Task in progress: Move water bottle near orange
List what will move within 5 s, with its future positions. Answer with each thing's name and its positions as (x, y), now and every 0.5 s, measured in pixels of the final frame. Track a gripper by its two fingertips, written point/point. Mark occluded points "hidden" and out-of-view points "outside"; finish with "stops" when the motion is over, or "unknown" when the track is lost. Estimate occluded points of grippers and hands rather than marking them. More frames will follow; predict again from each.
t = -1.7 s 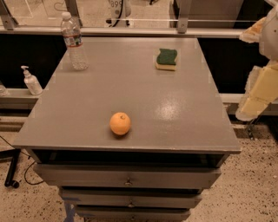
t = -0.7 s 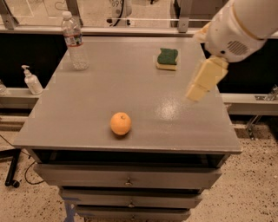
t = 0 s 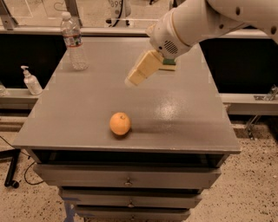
clear plastic water bottle: (75, 44) (75, 44) (75, 44) (75, 44) (75, 44) (75, 44) (75, 44) (73, 44) (69, 46) (80, 43) (91, 46)
robot gripper with yellow fingers: (128, 83)/(146, 31) (127, 83)/(147, 32) (123, 78)/(145, 32) (116, 71)/(140, 31) (101, 60)/(122, 25) (84, 53)/(104, 22) (70, 53)/(89, 25) (60, 51)/(74, 31) (58, 46)/(69, 34) (69, 43)/(81, 32) (81, 47)/(92, 36)

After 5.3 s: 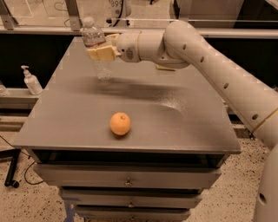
clear plastic water bottle: (97, 51) (102, 56) (106, 61) (112, 65) (124, 66) (132, 77) (134, 87) (132, 89) (130, 90) stops
robot gripper with yellow fingers: (87, 52)/(98, 40) (91, 57)/(102, 45) (95, 62)/(105, 50) (101, 66)/(111, 54) (113, 68)/(123, 55) (121, 78)/(131, 66) (123, 88)/(133, 75) (122, 92)/(132, 77) (121, 94)/(130, 78) (124, 102)/(130, 74) (135, 116)/(132, 67)

